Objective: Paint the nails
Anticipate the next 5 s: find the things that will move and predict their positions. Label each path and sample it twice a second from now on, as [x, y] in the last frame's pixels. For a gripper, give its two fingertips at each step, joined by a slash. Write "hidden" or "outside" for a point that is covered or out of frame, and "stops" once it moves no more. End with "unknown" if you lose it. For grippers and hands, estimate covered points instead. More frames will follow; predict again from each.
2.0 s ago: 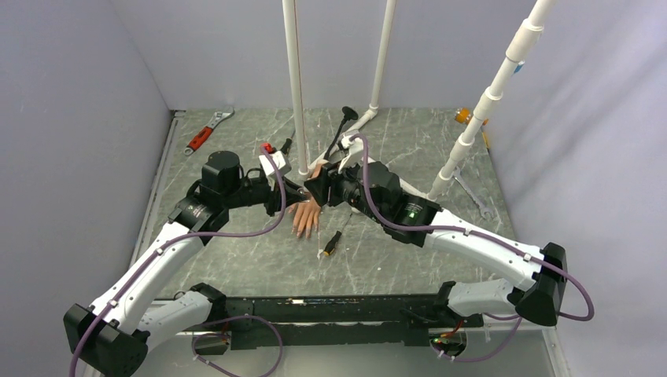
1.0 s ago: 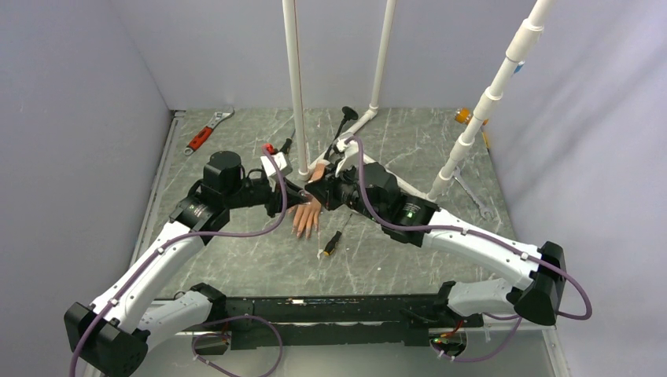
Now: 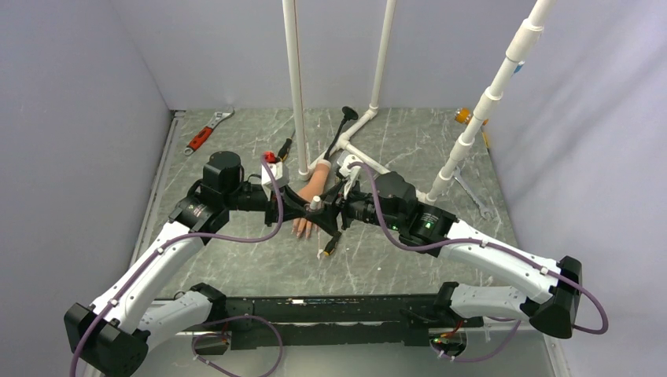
nail polish bottle with white cap: [315, 204] [308, 192] [302, 186] [300, 184] [301, 188] [306, 200] [312, 204] [309, 194] [303, 186] stops
robot's left gripper: [310, 210]/[310, 213] [303, 193]/[305, 196] [300, 187]/[302, 190] [300, 187]/[301, 189] [299, 188]/[301, 190] [305, 204]/[306, 207] [308, 212]/[309, 215] [309, 202]/[309, 205] [301, 188]/[302, 191] stops
robot's right gripper: [307, 215]/[319, 197] [307, 197]/[326, 181] [302, 171]/[321, 166] [301, 174]/[310, 172] [299, 177]/[304, 176] [304, 195]/[307, 192] [305, 207]/[309, 199] [304, 207]/[321, 186] [300, 185]/[322, 177] [299, 179]/[314, 174] [298, 177]/[308, 175]

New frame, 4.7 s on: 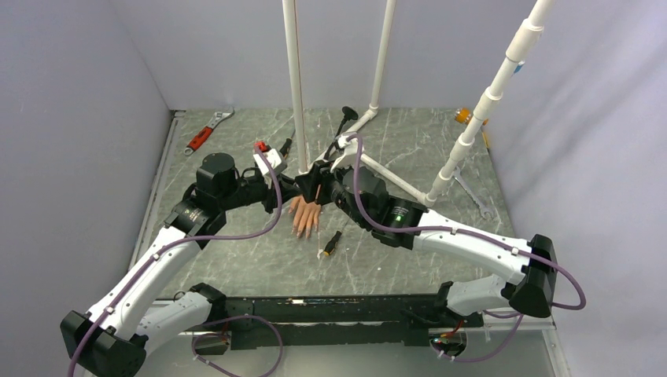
nail polish bottle with white cap: [298, 184] [297, 185] [297, 187] [306, 196] [309, 204] [310, 202] [307, 195] [302, 187] [299, 184] stops
robot's left gripper: [300, 187]/[302, 190] [299, 186]/[300, 189] [299, 189]/[300, 192] [304, 199]/[305, 202] [307, 212]/[307, 215] [307, 208]/[308, 211] [305, 197]/[306, 200] [299, 189]/[301, 192] stops
robot's right gripper: [297, 177]/[312, 173] [300, 176]/[305, 175] [298, 181]/[303, 179] [304, 192]/[308, 189] [305, 207]/[308, 202] [299, 225]/[309, 200] [309, 212]/[326, 189] [313, 192]/[335, 178] [307, 182]/[327, 173] [297, 176]/[313, 170] [299, 176]/[302, 175]

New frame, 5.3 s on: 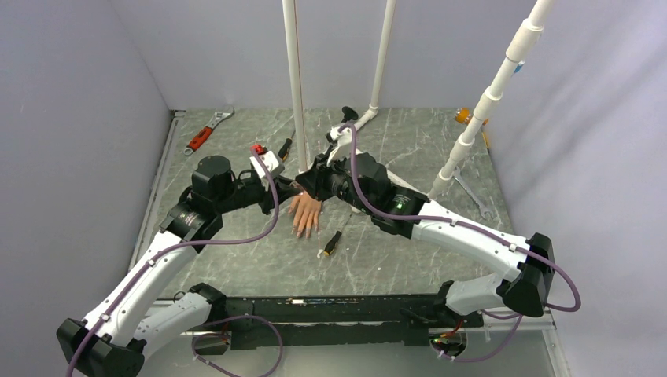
nail polish bottle with white cap: [296, 184] [302, 194] [304, 199] [306, 196] [305, 190] [301, 188] [299, 186] [299, 187] [302, 193] [306, 202] [307, 201]
robot's left gripper: [297, 187]/[298, 189] [302, 196]/[303, 199] [303, 203]/[304, 206] [305, 203]/[306, 206] [303, 194]/[304, 197] [300, 190]/[302, 193] [299, 189]/[301, 192] [299, 189]/[301, 192] [302, 195]/[303, 198] [306, 206]/[306, 209] [307, 208]/[307, 211]
robot's right gripper: [297, 177]/[301, 176] [301, 188]/[304, 185] [301, 196]/[304, 192] [300, 199]/[319, 178] [303, 184]/[324, 172] [303, 175]/[321, 169] [297, 179]/[311, 175] [303, 177]/[305, 176] [304, 185]/[306, 184] [307, 196]/[308, 194] [302, 205]/[310, 193]

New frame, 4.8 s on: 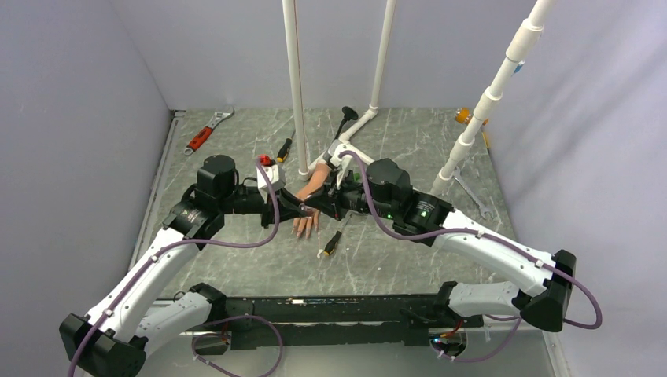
nail polish bottle with white cap: [306, 205] [307, 193] [300, 188] [299, 187] [301, 193] [305, 206] [309, 208] [309, 201] [309, 195] [305, 188] [299, 183]
robot's left gripper: [306, 209]/[306, 212] [305, 200]/[306, 203] [300, 191]/[302, 194] [299, 190]/[301, 193] [300, 193]/[301, 196] [307, 209]/[307, 212] [308, 213]/[308, 216] [310, 217]/[310, 220] [307, 202]/[308, 205] [300, 190]/[302, 193] [297, 186]/[299, 189]
robot's right gripper: [306, 199]/[308, 198] [300, 204]/[317, 184] [296, 176]/[315, 168] [298, 180]/[305, 177] [299, 184]/[302, 183] [305, 202]/[307, 199] [306, 208]/[307, 204] [305, 215]/[321, 188] [315, 210]/[337, 186] [316, 185]/[340, 172] [300, 173]/[321, 168]

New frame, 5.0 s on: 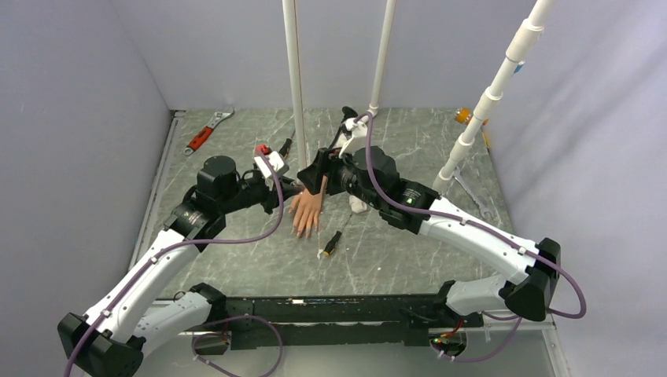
nail polish bottle with white cap: [298, 183] [297, 183] [296, 184] [296, 188] [299, 196] [303, 207] [306, 213] [306, 208] [311, 200] [307, 192] [290, 179]
robot's left gripper: [297, 186]/[298, 189] [296, 187]/[298, 190] [296, 187]/[298, 190] [296, 190]/[298, 192] [301, 199]/[302, 202] [305, 212]/[306, 215] [306, 217]/[307, 220] [305, 211]/[306, 215] [307, 204]/[308, 207] [304, 198]/[305, 201] [291, 180]/[293, 183]
robot's right gripper: [299, 173]/[320, 169] [296, 171]/[311, 168] [296, 176]/[304, 174] [298, 178]/[302, 178] [301, 189]/[305, 187] [304, 203]/[307, 200] [304, 209]/[306, 205] [305, 204]/[308, 200] [300, 214]/[315, 191] [309, 187]/[333, 172] [290, 172]/[315, 168]

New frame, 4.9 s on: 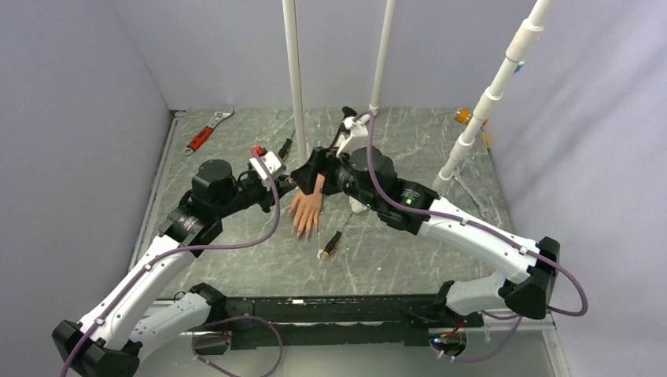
nail polish bottle with white cap: [291, 179] [288, 178] [288, 178] [288, 178] [288, 178] [288, 180] [294, 194] [301, 209] [305, 211] [308, 197] [299, 189]
robot's left gripper: [292, 181]/[294, 184] [289, 179]/[291, 182] [289, 180]/[291, 182] [289, 180]/[291, 182] [290, 181]/[292, 183] [291, 183]/[293, 185] [298, 196]/[300, 199] [304, 211]/[305, 214] [307, 214]/[307, 218] [305, 202]/[306, 205] [299, 190]/[300, 192]
robot's right gripper: [292, 173]/[317, 169] [282, 175]/[304, 171] [285, 173]/[301, 170] [287, 171]/[302, 168] [290, 170]/[296, 168] [290, 172]/[295, 171] [296, 186]/[301, 184] [300, 204]/[303, 201] [297, 210]/[310, 195] [299, 206]/[321, 185] [295, 176]/[319, 167]

